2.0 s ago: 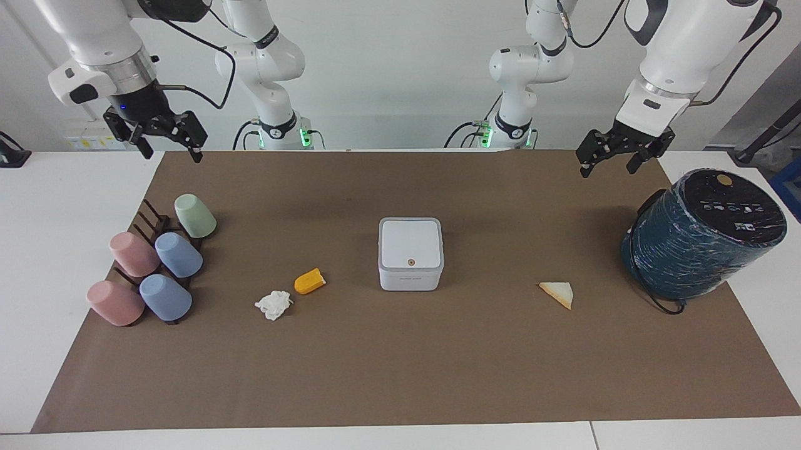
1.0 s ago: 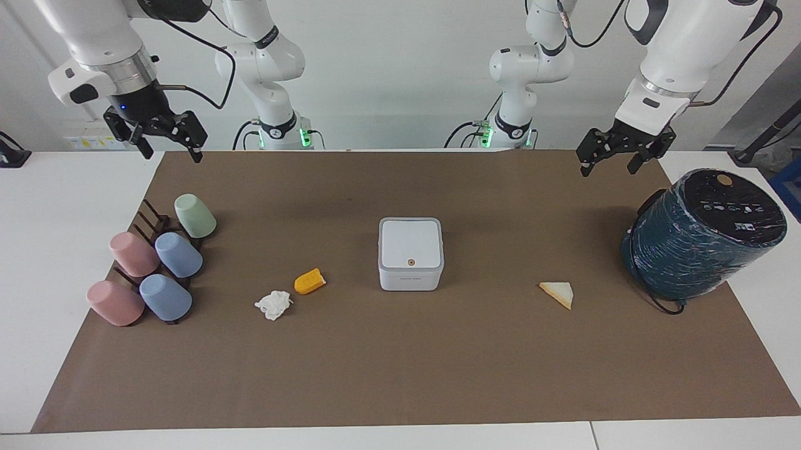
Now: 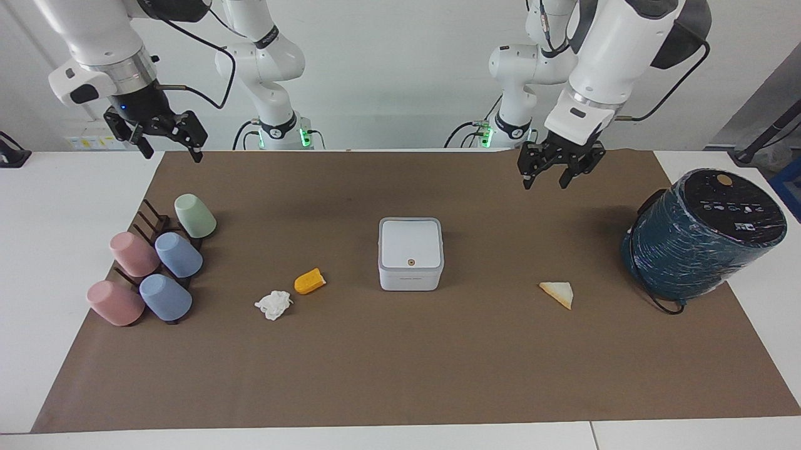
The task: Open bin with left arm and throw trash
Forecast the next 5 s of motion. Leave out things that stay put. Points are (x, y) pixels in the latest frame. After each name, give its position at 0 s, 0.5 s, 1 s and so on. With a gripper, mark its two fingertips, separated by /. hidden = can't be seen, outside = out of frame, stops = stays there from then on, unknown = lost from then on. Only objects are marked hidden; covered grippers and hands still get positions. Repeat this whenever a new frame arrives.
white bin lid: (411, 243) (411, 243) (411, 243) (411, 243) (411, 243) (411, 243) (411, 243) (411, 236) (411, 222) (411, 214) (411, 214)
crumpled white tissue: (273, 304) (273, 304) (273, 304) (273, 304) (273, 304) (273, 304) (273, 304) (273, 305) (275, 302) (272, 293) (298, 275)
robot's left gripper: (527, 186)/(562, 185) (485, 218)/(499, 217) (469, 233)/(469, 232) (439, 246)/(440, 246) (423, 254)/(423, 254) (414, 265)/(415, 265) (413, 266)/(413, 266) (423, 250)/(423, 250) (439, 221)/(440, 221) (496, 206)/(497, 206) (574, 203)/(574, 203)
robot's right gripper: (152, 156)/(197, 159) (152, 156)/(197, 159) (156, 165)/(200, 168) (172, 200)/(216, 203) (218, 252)/(257, 254) (247, 284)/(283, 287) (256, 299)/(291, 302) (259, 307)/(294, 309) (271, 307)/(280, 307) (270, 302)/(272, 302) (293, 280)/(295, 280)

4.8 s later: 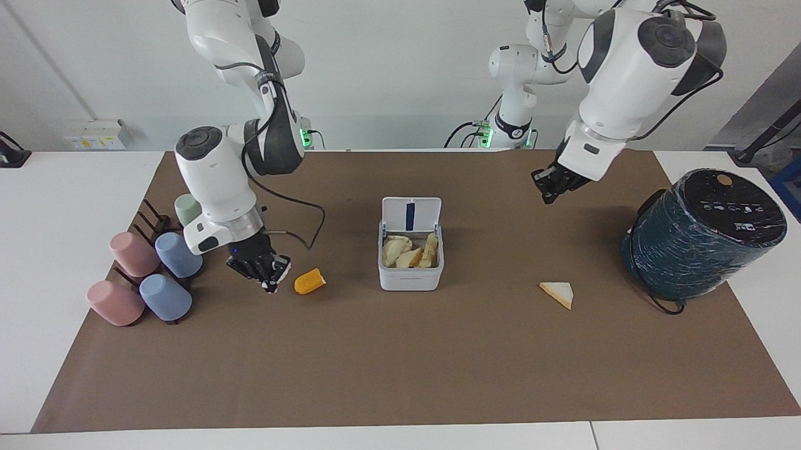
crumpled white tissue: (272, 284) (340, 260) (384, 249) (401, 247) (408, 251) stops
triangular bread piece: (558, 294) (558, 294) (558, 294) (558, 294) (558, 294) (559, 294) (560, 295) (557, 291) (516, 273) (447, 253) (416, 250)
robot's left gripper: (548, 200)/(548, 200) (587, 208)/(602, 206) (570, 248)/(593, 245) (562, 268)/(590, 263) (551, 286)/(580, 281) (547, 295)/(573, 290) (555, 295)/(566, 293) (560, 292)/(568, 290) (506, 268)/(515, 266) (433, 249)/(440, 246) (406, 249)/(412, 247)
robot's right gripper: (271, 290)/(273, 290) (340, 268)/(343, 268) (387, 257)/(389, 257) (399, 251)/(402, 252) (385, 249)/(411, 251) (350, 258)/(383, 262) (281, 258)/(316, 265) (274, 261)/(300, 279) (289, 269)/(312, 290) (297, 270)/(319, 291) (304, 277)/(314, 286)

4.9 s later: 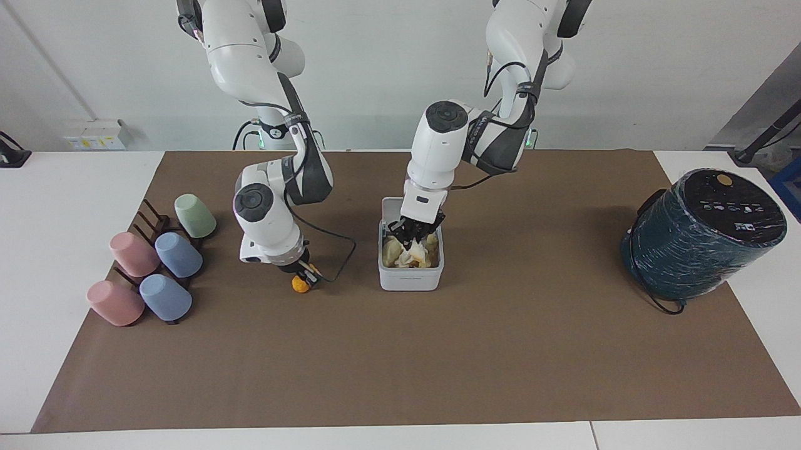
yellow-orange food chunk: (304, 280) (295, 277) (304, 266) (351, 247) (400, 240) (415, 243) (422, 243) (429, 241) stops
triangular bread piece: (417, 250) (409, 251) (405, 251) stops
robot's left gripper: (407, 249)/(413, 247) (394, 250)/(419, 239) (408, 242)/(439, 227) (489, 225)/(524, 213) (584, 201)/(621, 196) (588, 190)/(628, 187) (581, 164)/(622, 161) (572, 167)/(612, 166) stops
robot's right gripper: (303, 276)/(314, 286) (296, 274)/(306, 283) (292, 267)/(303, 275) (354, 240)/(366, 246) (403, 237)/(413, 243) (418, 240)/(427, 246) (418, 237)/(429, 244) (409, 232)/(431, 246) (396, 242)/(416, 257) (344, 266)/(373, 276) (259, 273)/(298, 279)

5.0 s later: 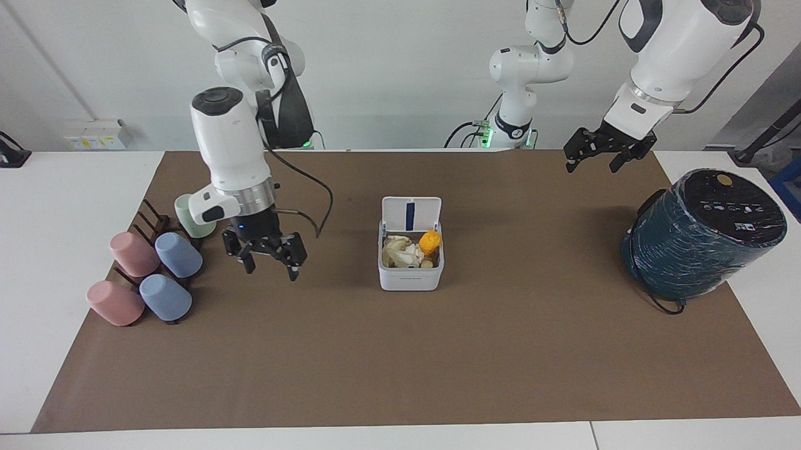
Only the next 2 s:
robot's right gripper: (254, 271)/(294, 278) (194, 213)/(238, 220) (146, 168)/(193, 175) (145, 158)/(192, 164) (160, 154)/(205, 159)

